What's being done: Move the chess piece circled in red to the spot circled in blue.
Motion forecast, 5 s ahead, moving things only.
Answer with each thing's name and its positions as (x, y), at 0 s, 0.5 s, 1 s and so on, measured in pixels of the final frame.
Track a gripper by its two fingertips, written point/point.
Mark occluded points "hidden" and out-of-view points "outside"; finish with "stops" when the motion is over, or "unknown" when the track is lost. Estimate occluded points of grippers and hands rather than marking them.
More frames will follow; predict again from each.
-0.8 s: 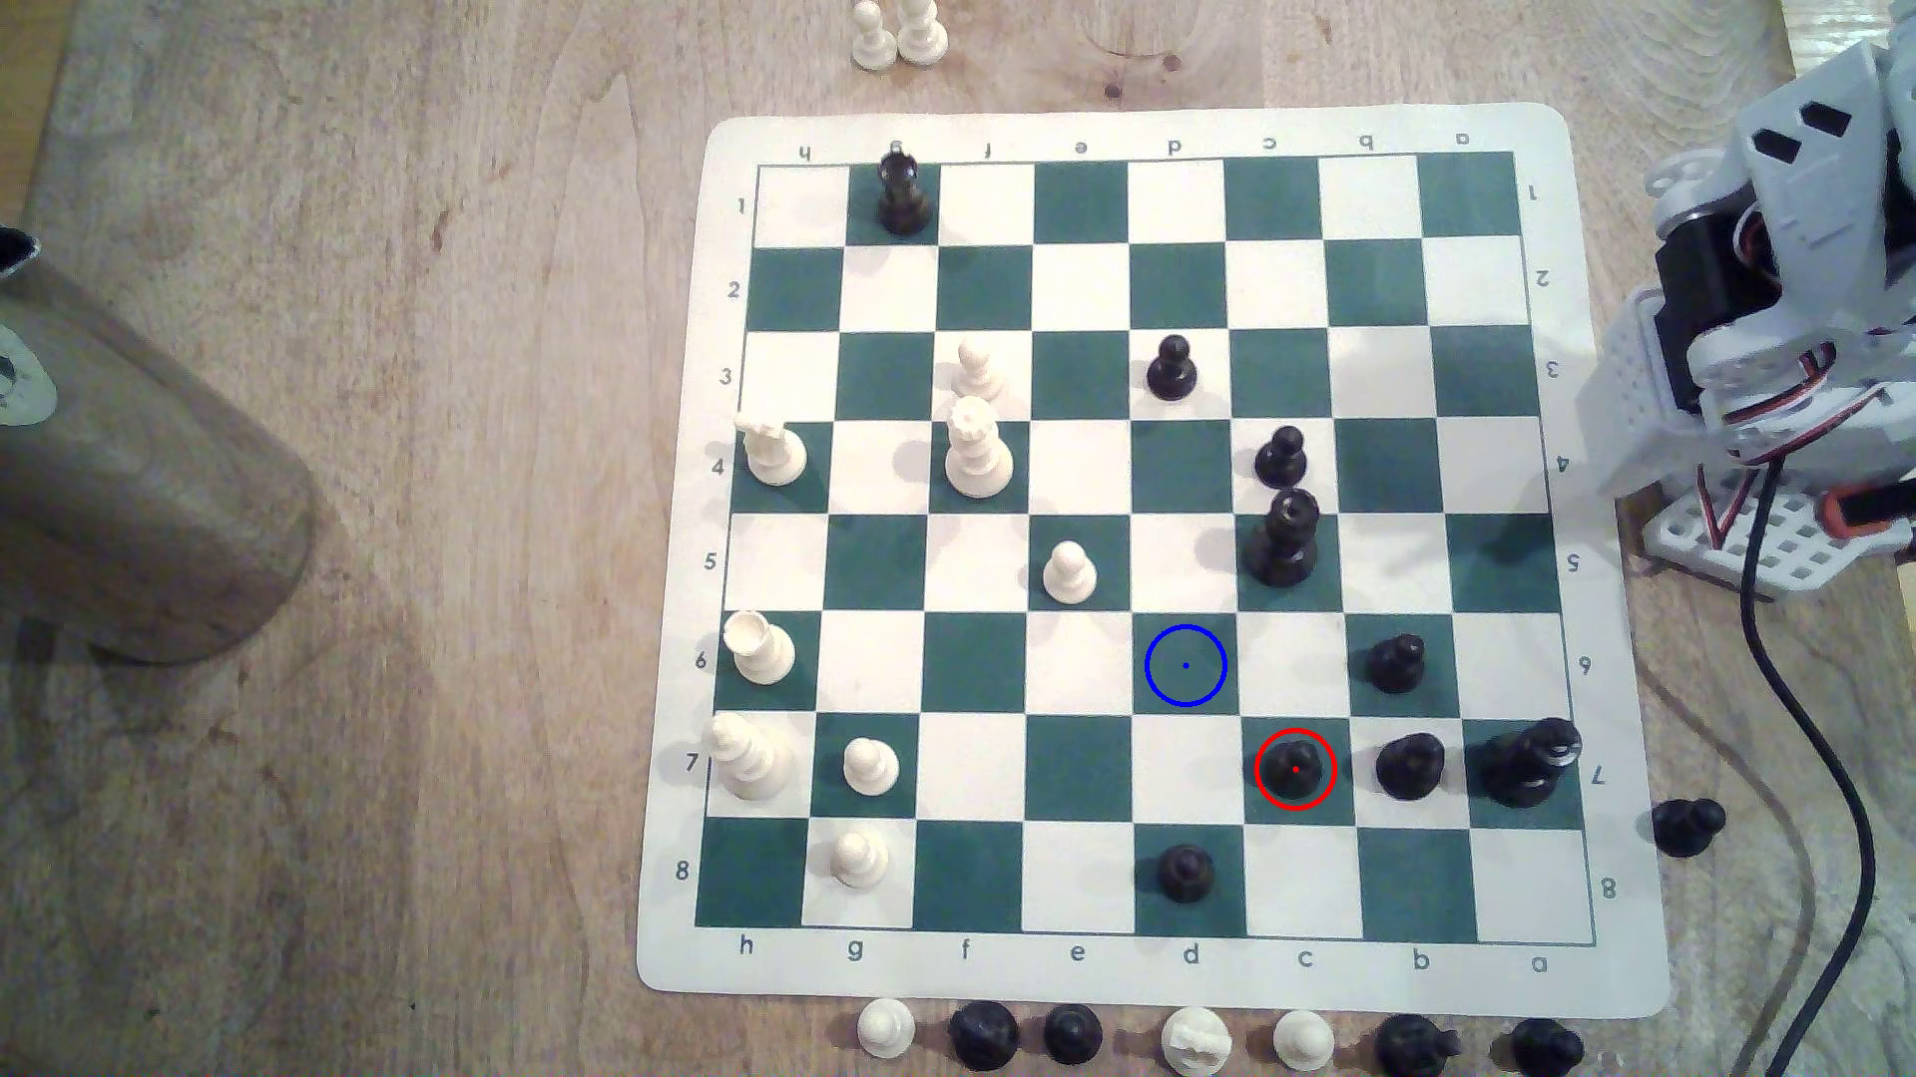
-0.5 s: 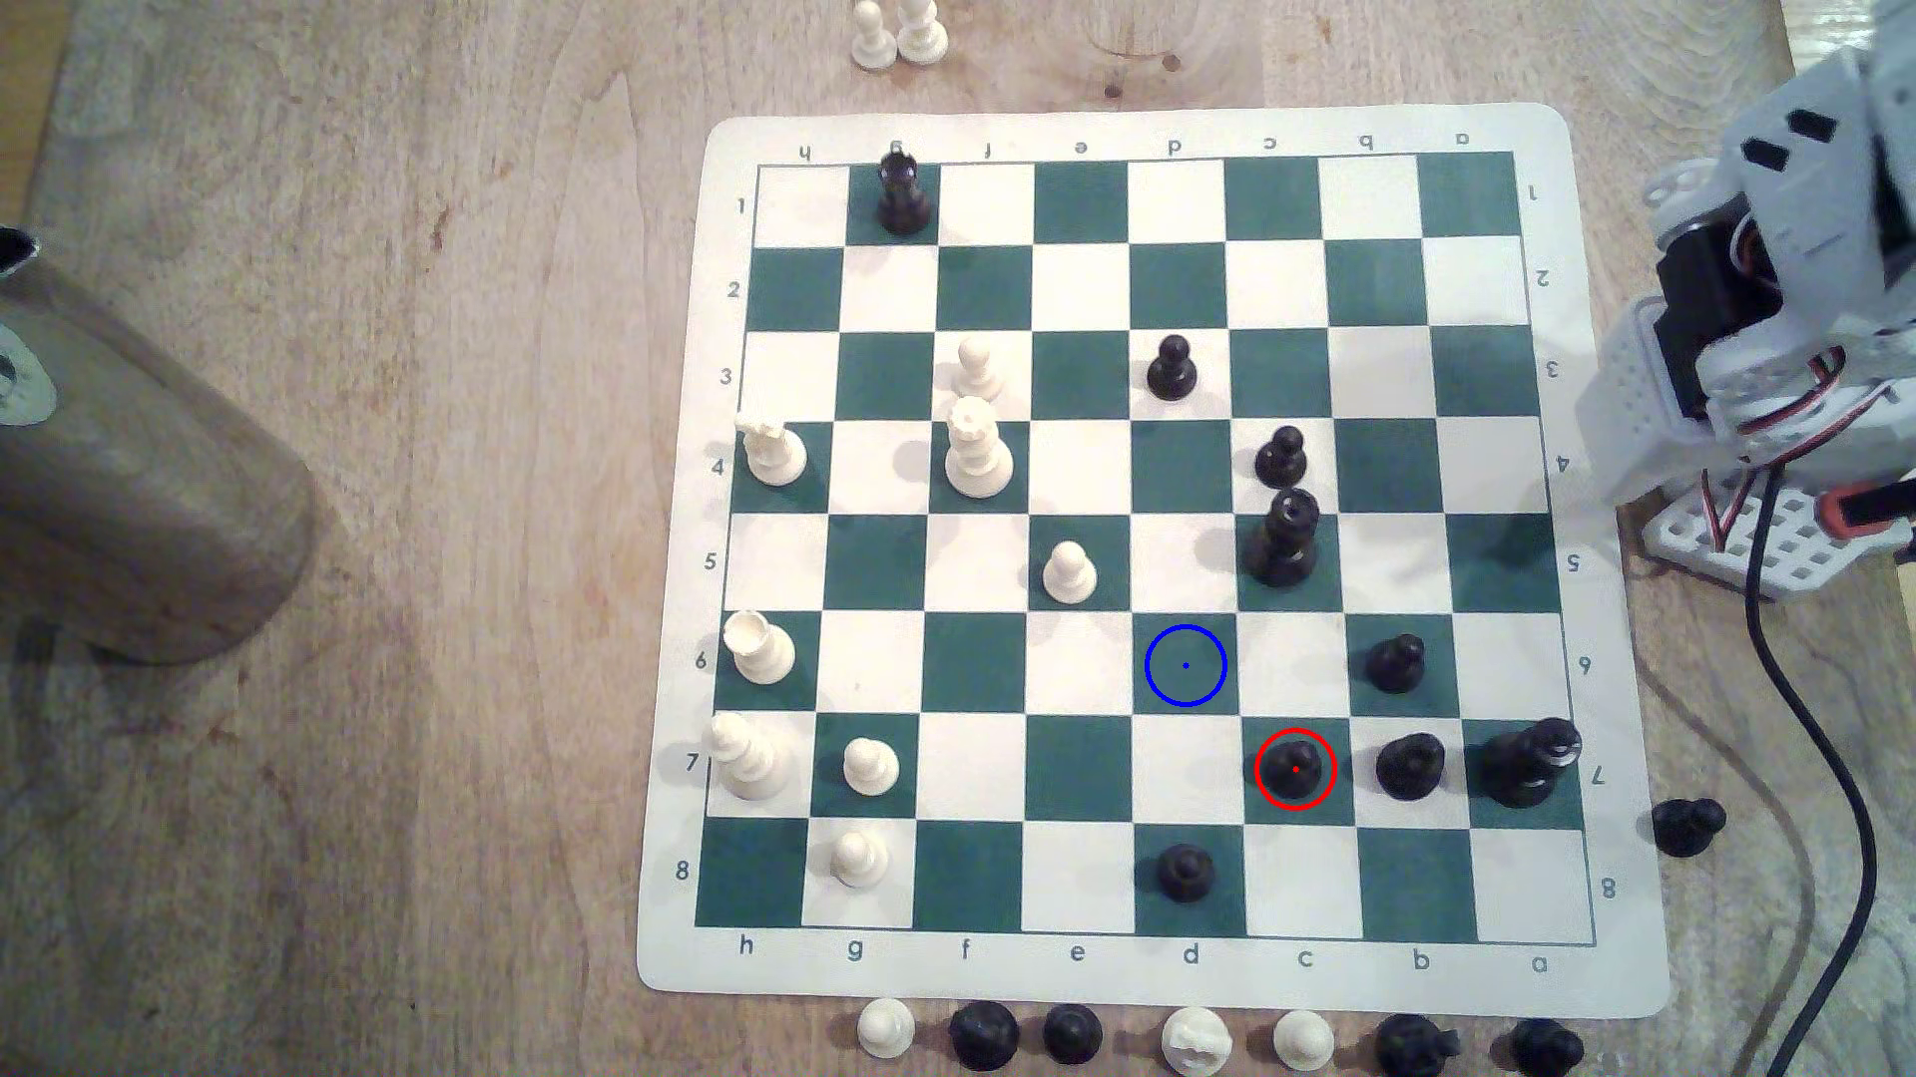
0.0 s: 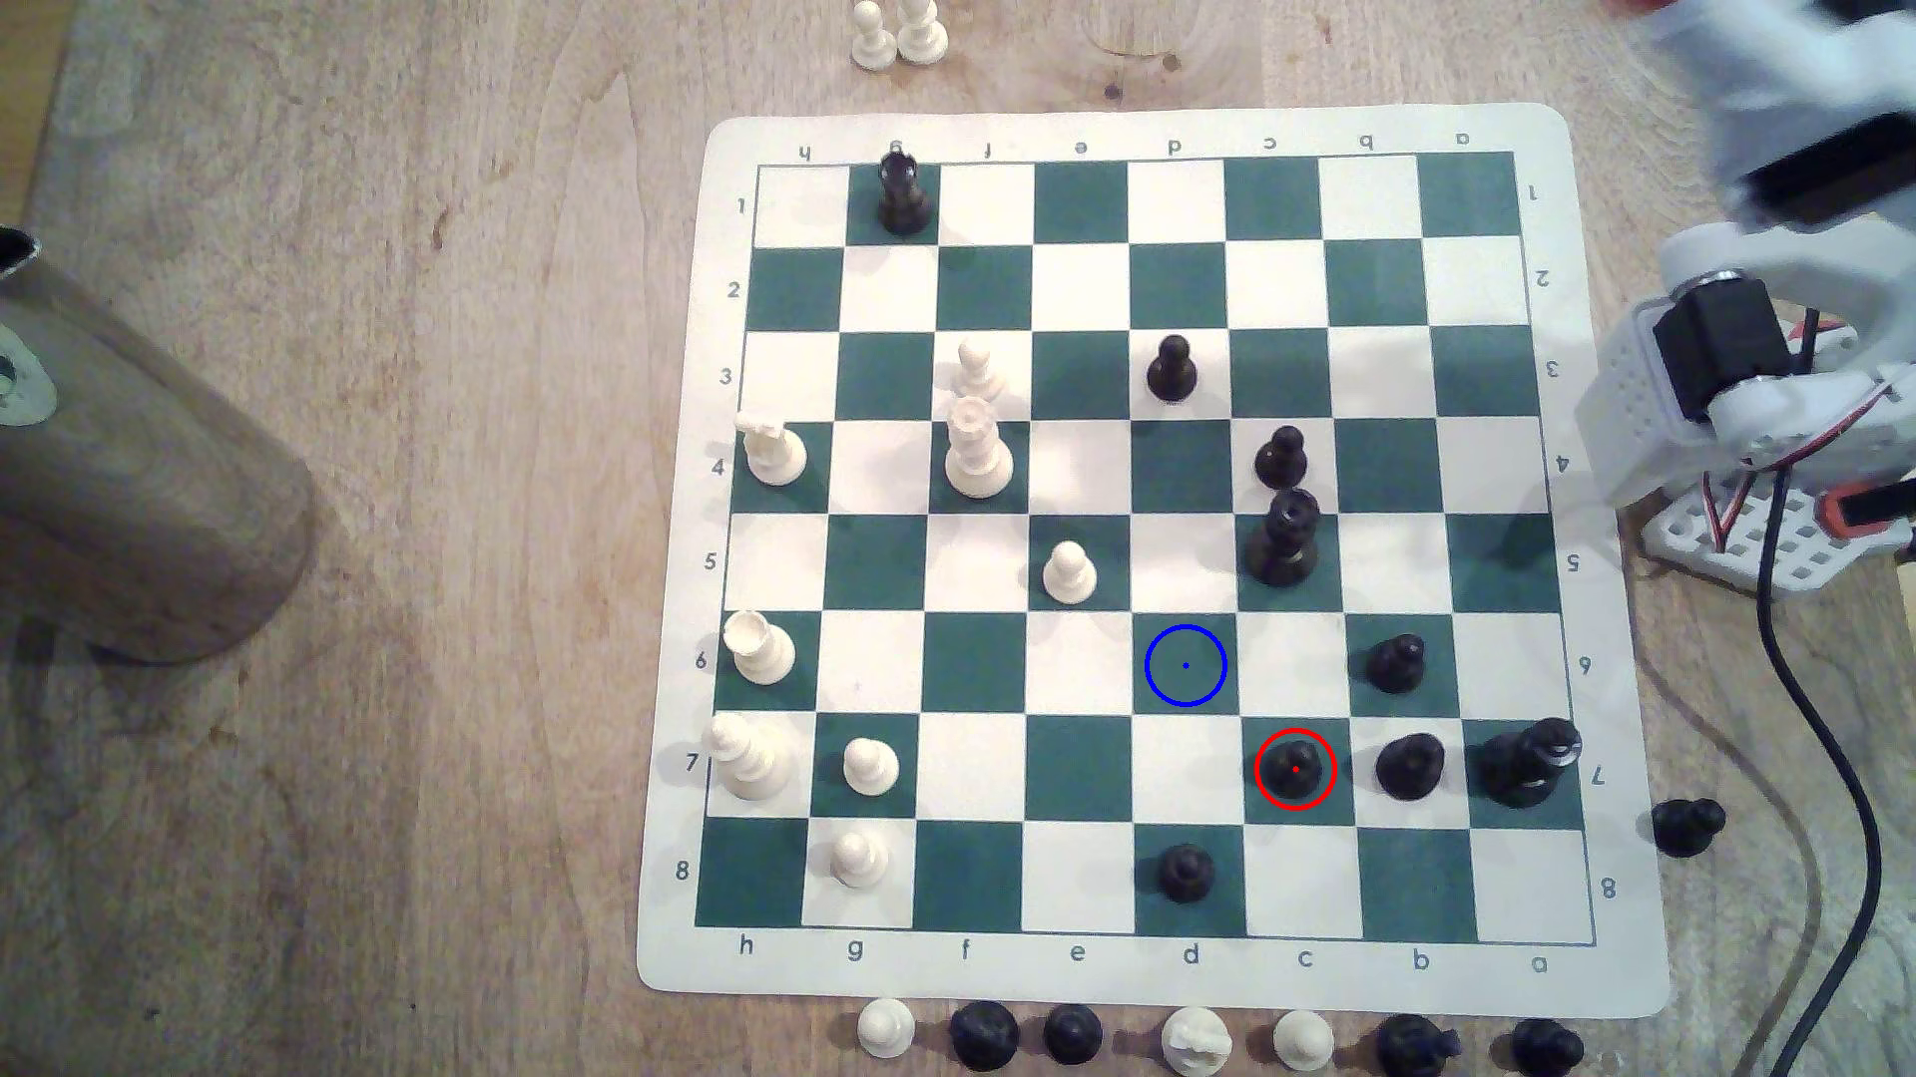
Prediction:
black chess pawn: (1293, 769) (1293, 769) (1293, 769) hidden hidden hidden hidden hidden (1260, 664) (1227, 662) (1183, 658)
gripper: (1538, 20)/(1538, 19) (1414, 487)/(1403, 469) (1436, 680)/(1390, 638) (1345, 773)/(1306, 735) (1318, 782)/(1284, 747) (1301, 782)/(1271, 750) (1296, 784)/(1271, 757) (1300, 780)/(1288, 767) (1315, 747)/(1303, 733) (1210, 686)/(1201, 671) (1173, 674)/(1166, 659)

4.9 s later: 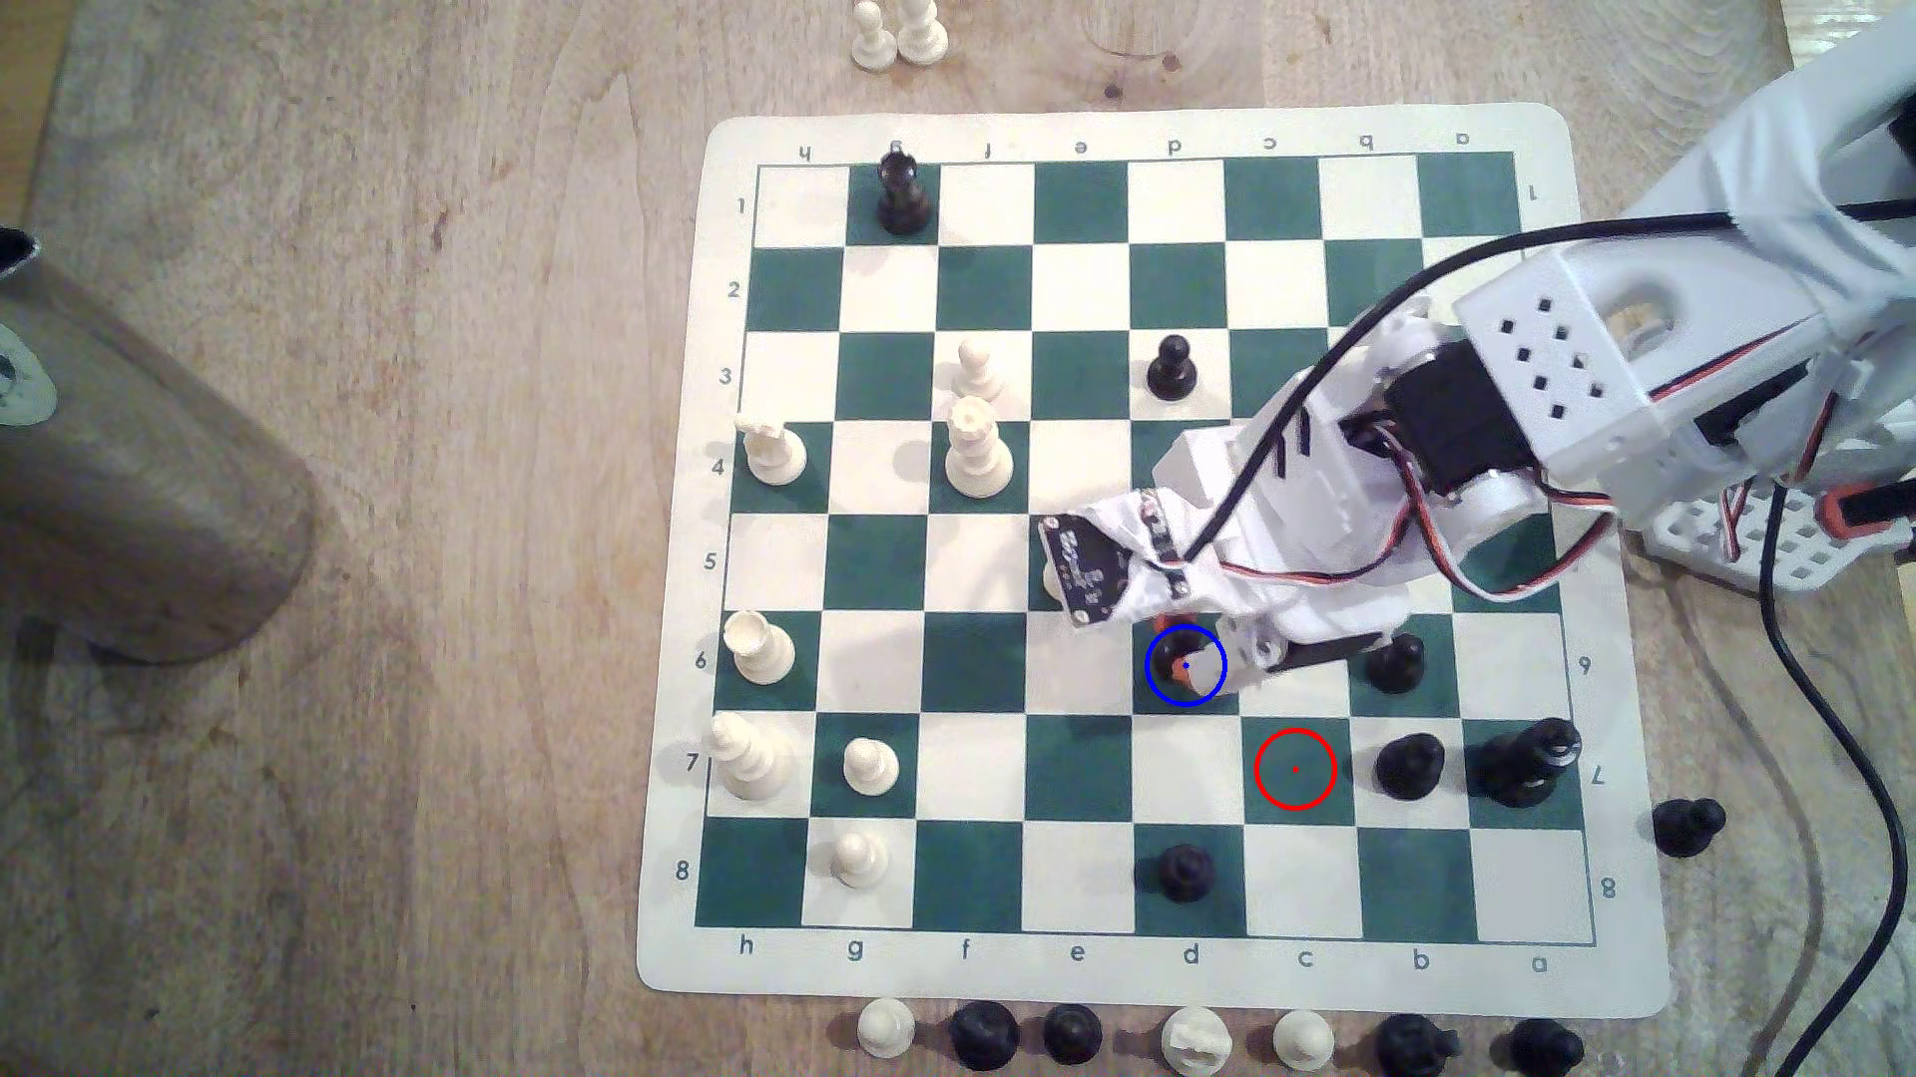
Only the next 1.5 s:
gripper: (1178, 678)/(1171, 663) (1175, 678)/(1168, 663) (1185, 677)/(1157, 623) (1235, 675)/(1197, 610)

